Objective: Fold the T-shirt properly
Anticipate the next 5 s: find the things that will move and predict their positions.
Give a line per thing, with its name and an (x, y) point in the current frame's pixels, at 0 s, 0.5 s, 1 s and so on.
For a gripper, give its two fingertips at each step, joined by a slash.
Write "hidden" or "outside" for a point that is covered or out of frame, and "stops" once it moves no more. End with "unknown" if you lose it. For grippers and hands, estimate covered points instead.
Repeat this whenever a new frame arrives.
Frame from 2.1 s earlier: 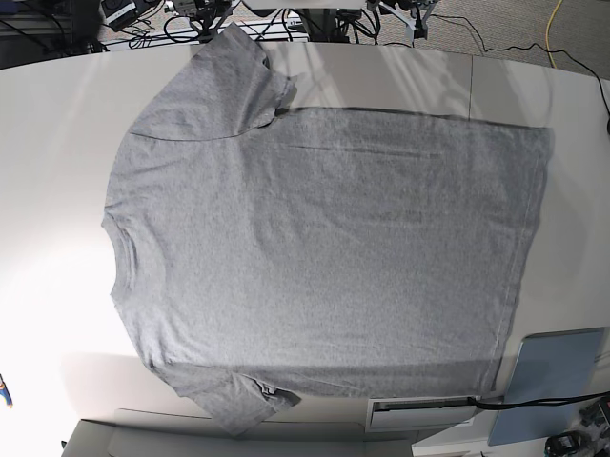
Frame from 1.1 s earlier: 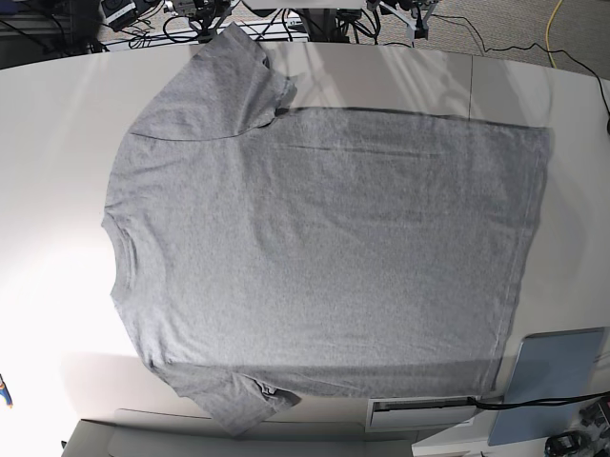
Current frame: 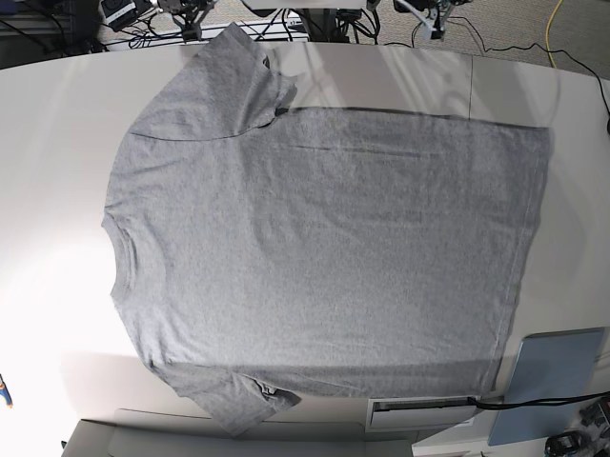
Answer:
robot's left gripper: (417, 6)/(400, 6) outside (496, 7)/outside (521, 66)/(501, 51) (514, 118)/(494, 94) (531, 157)/(516, 133) (529, 153)/(521, 137) (522, 139)/(521, 137) (518, 139)/(517, 137) stops
robot's right gripper: outside outside outside (105, 45)/(96, 53) (89, 84)/(67, 103) (89, 85)/(67, 104) (100, 77)/(80, 99) (104, 75)/(92, 101) (143, 77)/(135, 102) (175, 106)/(168, 130) (162, 126)/(162, 129)

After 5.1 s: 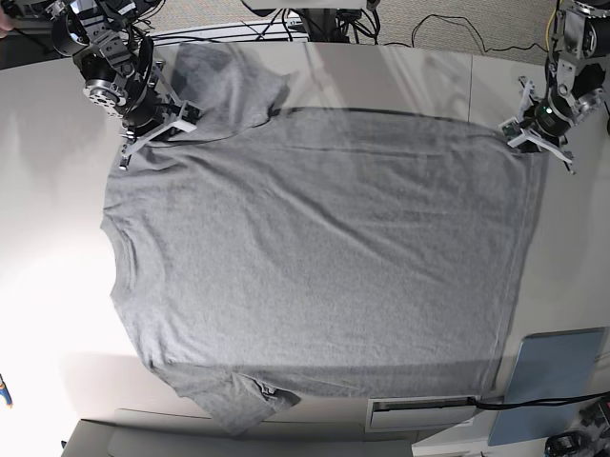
grey T-shirt: (311, 240) (306, 216) (307, 197) (307, 187) (305, 200) (305, 211) (305, 218) (305, 222) stops
robot's left gripper: (515, 140)/(514, 138) (525, 109)/(525, 107) (536, 68)/(535, 67) (535, 53)/(534, 51) (532, 100)/(531, 98) (528, 131)/(527, 129) (530, 154)/(529, 153) (529, 172)/(527, 170) (532, 194)/(531, 193) (533, 202)/(532, 200) (553, 206)/(532, 192)
robot's right gripper: (158, 126)/(157, 128) (142, 96)/(142, 99) (143, 59)/(143, 61) (137, 44)/(137, 46) (129, 112)/(129, 114) (142, 156)/(141, 158) (144, 184)/(143, 186) stops

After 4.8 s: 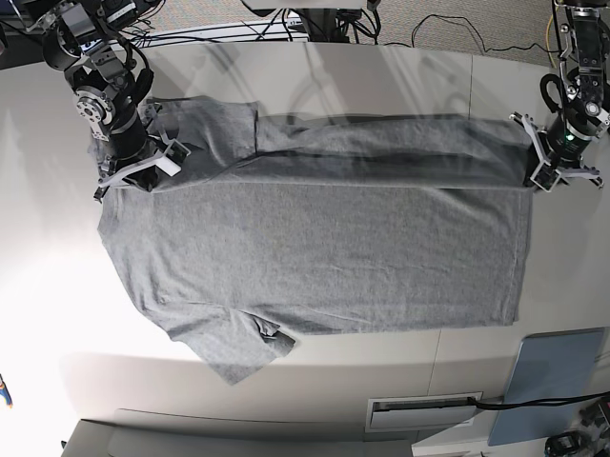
grey T-shirt: (305, 224) (305, 224) (305, 224) (305, 224) (305, 223) (305, 222) (304, 213) (301, 190) (297, 167) stops
robot's left gripper: (538, 194)/(531, 188) (549, 208)/(528, 195) (528, 176)/(508, 162) (518, 136)/(499, 121) (516, 161)/(516, 161) (490, 165)/(490, 165) (488, 133)/(487, 133) (489, 91)/(489, 91) (492, 85)/(492, 85) (513, 120)/(505, 117) (537, 185)/(516, 182)
robot's right gripper: (144, 183)/(143, 185) (143, 183)/(142, 185) (141, 195)/(131, 207) (137, 175)/(127, 188) (110, 192)/(110, 192) (137, 156)/(137, 157) (132, 131)/(131, 132) (128, 99)/(127, 99) (122, 85)/(122, 86) (108, 139)/(108, 139) (126, 191)/(102, 202)

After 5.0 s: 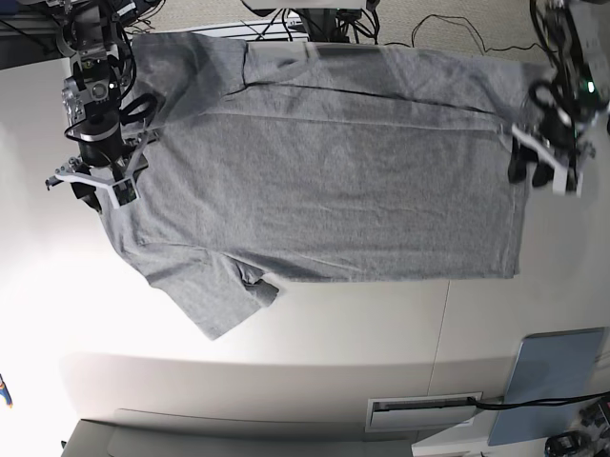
grey T-shirt: (299, 167) (300, 167) (301, 167) (302, 167) (303, 168) (305, 169) (305, 170) (310, 158) (313, 129) (309, 118) (309, 114)
robot's left gripper: (537, 185)/(516, 182) (527, 264)/(508, 266) (515, 268)/(497, 271) (499, 265)/(496, 265) (496, 266)/(494, 266) (495, 267)/(493, 267) (493, 277)/(490, 277) (521, 251)/(519, 250) (532, 186)/(530, 185) (525, 143)/(523, 142) (544, 152)/(542, 152)
robot's right gripper: (126, 191)/(102, 202) (132, 197)/(107, 207) (132, 196)/(107, 206) (135, 213)/(110, 221) (151, 276)/(129, 283) (165, 273)/(154, 276) (162, 273)/(160, 273) (139, 263)/(138, 263) (122, 189)/(121, 190) (114, 134)/(113, 135) (114, 125)/(113, 125)

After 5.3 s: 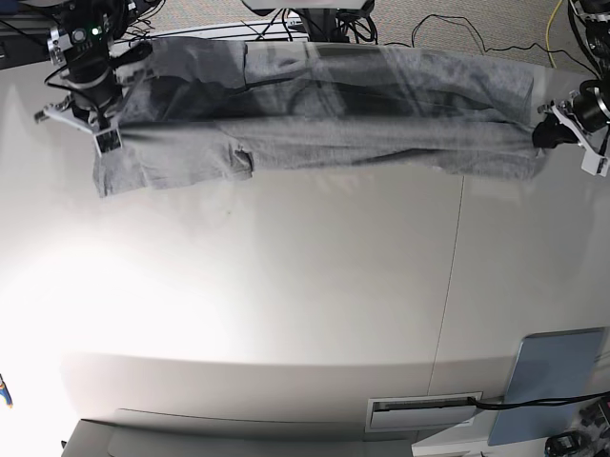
grey T-shirt: (310, 112) (305, 111) (301, 110) (301, 110) (301, 110) (301, 110) (302, 110) (309, 112) (319, 114) (293, 113) (280, 113)
robot's left gripper: (543, 146)/(541, 146) (542, 142)/(540, 142) (548, 143)/(535, 141) (548, 143)/(535, 141) (543, 165)/(526, 162) (523, 137)/(503, 135) (510, 125)/(493, 123) (516, 134)/(512, 134) (538, 155)/(534, 155) (403, 126)/(399, 124) (335, 135)/(331, 133)
robot's right gripper: (108, 120)/(107, 120) (101, 110)/(100, 110) (103, 109)/(95, 112) (102, 151)/(95, 154) (104, 149)/(96, 153) (104, 149)/(97, 152) (104, 149)/(97, 153) (103, 150)/(96, 153) (97, 156)/(89, 159) stops

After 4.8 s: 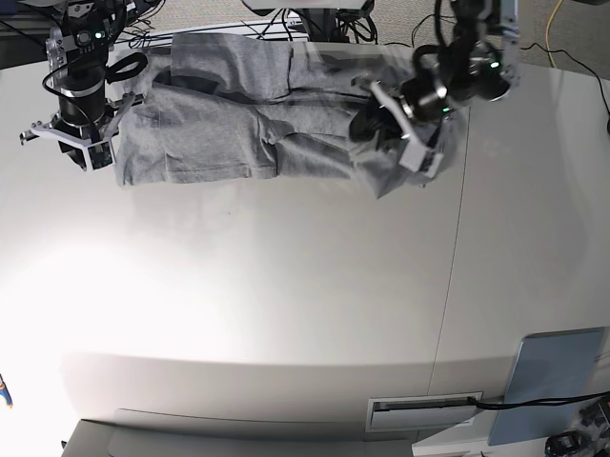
robot's left gripper: (361, 141)/(356, 139) (313, 140)/(290, 124) (353, 161)/(336, 150) (334, 136)/(333, 136) (287, 168)/(286, 168) (303, 178)/(295, 170) (304, 173)/(296, 166) (305, 170)/(297, 163) (305, 168)/(297, 160) (310, 169)/(302, 161) (311, 169)/(303, 161)
robot's right gripper: (96, 157)/(88, 159) (96, 157)/(88, 159) (96, 157)/(88, 159) (96, 157)/(88, 159) (91, 148)/(83, 151) (113, 134)/(89, 148) (107, 109)/(84, 114) (120, 119)/(104, 117) (127, 122)/(106, 120) (160, 118)/(138, 118) (178, 117)/(167, 117)

